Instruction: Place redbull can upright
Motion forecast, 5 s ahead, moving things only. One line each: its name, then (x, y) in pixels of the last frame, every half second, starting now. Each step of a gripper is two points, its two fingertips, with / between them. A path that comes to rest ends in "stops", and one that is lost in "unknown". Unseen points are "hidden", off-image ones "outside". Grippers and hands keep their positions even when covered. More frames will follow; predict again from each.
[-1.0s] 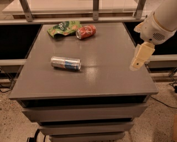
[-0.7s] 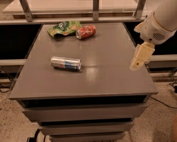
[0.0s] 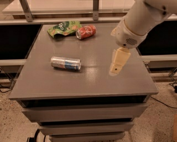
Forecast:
silver and blue Red Bull can: (66, 63) (66, 63) (66, 63) (66, 63) (66, 63) (66, 63) (66, 62) (66, 62) (67, 60) (68, 52) (69, 45)
robot gripper: (113, 75)/(114, 58) (97, 77)/(98, 59) (80, 79)/(82, 61) (73, 79)/(75, 61) (66, 78)/(67, 61) (61, 77)/(63, 60) (62, 73)/(64, 60) (64, 70)/(64, 59) (65, 67)/(66, 57) (65, 59)/(67, 49) (66, 52)/(68, 41)

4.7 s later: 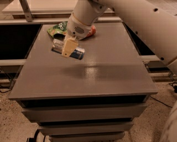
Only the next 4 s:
silver and blue Red Bull can: (68, 49) (70, 43) (79, 40) (90, 40) (97, 42) (100, 46) (102, 50) (104, 54) (108, 54)
robot gripper: (65, 57)/(67, 46) (67, 50)/(69, 39) (76, 47)/(78, 36) (86, 46)/(88, 35) (93, 47)/(95, 38) (95, 51)/(97, 41) (97, 55)/(99, 45) (100, 61)/(101, 49) (103, 70)/(104, 50)

